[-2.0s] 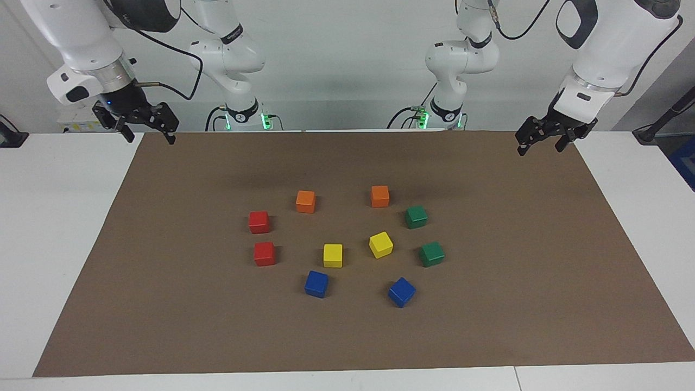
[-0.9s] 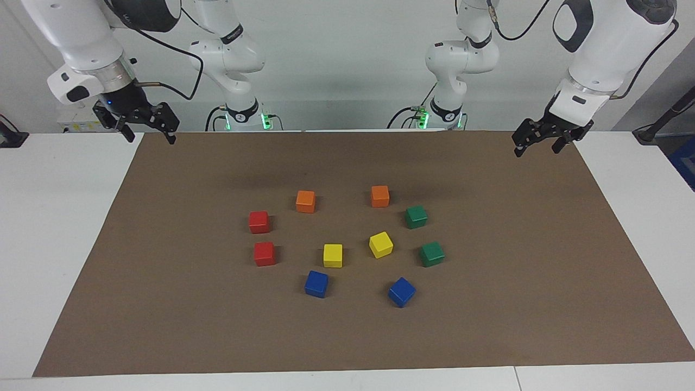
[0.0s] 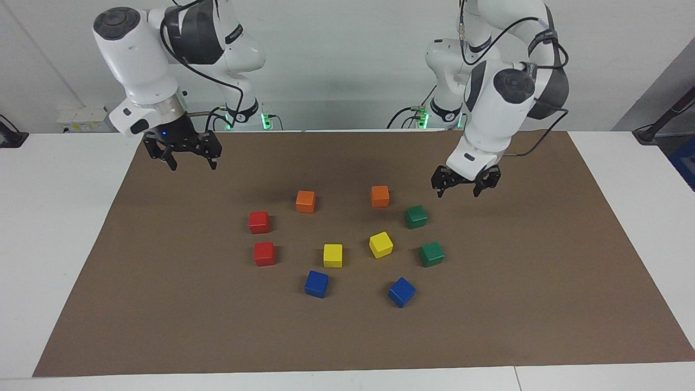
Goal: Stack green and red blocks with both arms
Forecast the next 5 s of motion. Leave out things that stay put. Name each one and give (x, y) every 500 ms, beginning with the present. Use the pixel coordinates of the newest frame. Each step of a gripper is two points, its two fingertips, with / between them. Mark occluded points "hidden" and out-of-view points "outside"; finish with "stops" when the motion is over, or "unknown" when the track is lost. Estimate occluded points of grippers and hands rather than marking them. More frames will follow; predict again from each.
red block: (258, 222) (258, 222) (258, 222) (258, 222) (258, 222) (258, 222) (258, 222) (257, 223) (246, 223) (207, 230) (188, 242)
green block: (416, 217) (416, 217) (416, 217) (416, 217) (416, 217) (416, 217) (416, 217) (430, 219) (483, 220) (510, 225) (515, 231)
robot's left gripper: (439, 206)/(471, 203) (418, 214)/(447, 211) (405, 218)/(433, 212) (406, 221)/(432, 214) (406, 222)/(431, 213) (405, 222)/(430, 213) (402, 221)/(425, 212) (409, 219)/(424, 215) (475, 219)/(491, 217) (502, 225)/(519, 223) (504, 231)/(520, 229)
robot's right gripper: (191, 181)/(227, 180) (215, 202)/(247, 198) (225, 212)/(257, 208) (236, 226)/(267, 222) (239, 228)/(270, 223) (245, 224)/(275, 220) (246, 225)/(275, 221) (249, 226)/(271, 224) (238, 226)/(255, 224) (187, 232)/(205, 232) (181, 243)/(199, 242)

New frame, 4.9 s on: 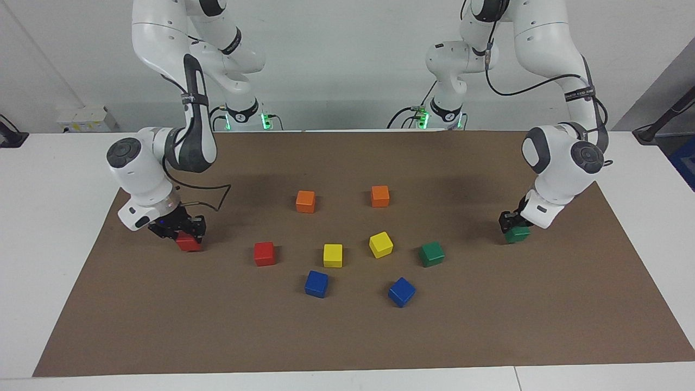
robot's left gripper: (505, 231)/(521, 228) (501, 230)/(517, 228) (497, 231)/(513, 229) (493, 230)/(519, 228) (492, 234)/(522, 232) (442, 237)/(470, 230) (423, 247)/(451, 239) (423, 253)/(449, 244) (420, 255)/(445, 246) stops
robot's right gripper: (181, 242)/(199, 241) (182, 245)/(199, 244) (180, 245)/(198, 244) (172, 244)/(202, 242) (184, 237)/(217, 235) (222, 233)/(257, 230) (230, 251)/(265, 248) (239, 256)/(274, 254) (242, 260)/(275, 257) stops

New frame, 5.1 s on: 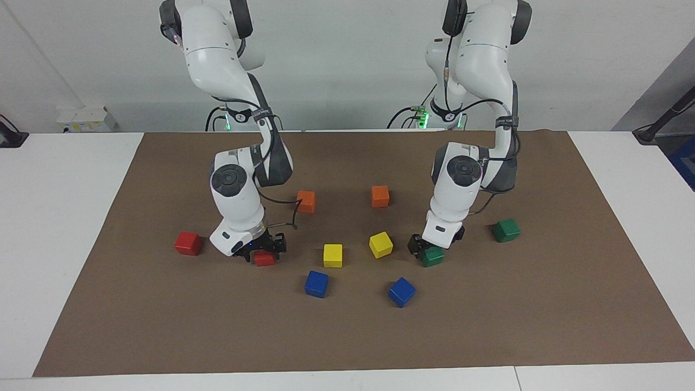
red block: (264, 253) (263, 253) (210, 243) (176, 241) (179, 238) stops
green block: (431, 254) (431, 254) (431, 254) (432, 254) (469, 243) (516, 225) stops
robot's left gripper: (418, 256)/(444, 247) (418, 257)/(445, 249) (418, 258)/(445, 250) (426, 256)/(442, 251) (476, 240)/(493, 236) (506, 229)/(523, 226) stops
robot's right gripper: (248, 260)/(277, 257) (255, 257)/(273, 255) (192, 247)/(212, 247) (169, 244)/(188, 245) (175, 241)/(194, 242) stops

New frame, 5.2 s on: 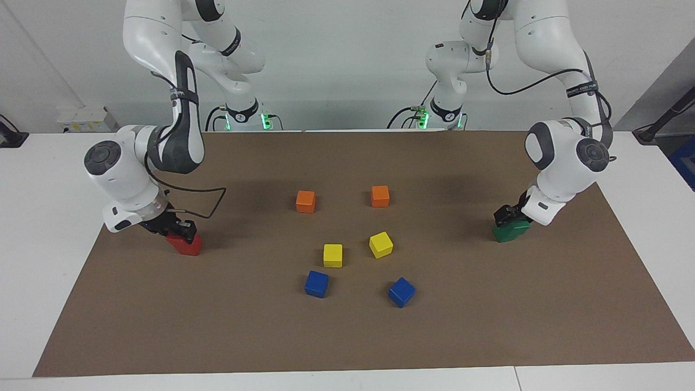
robot's left gripper: (500, 225)/(525, 222) (503, 223)/(531, 220) (517, 189)/(548, 187) (522, 154)/(555, 152) (520, 144)/(554, 143) (516, 153)/(551, 153) stops
robot's right gripper: (173, 238)/(190, 241) (173, 238)/(190, 241) (173, 239)/(190, 241) (171, 238)/(191, 241) (166, 236)/(193, 241) (162, 236)/(194, 240) (155, 180)/(193, 181) (143, 138)/(184, 138) (132, 133)/(172, 135) stops

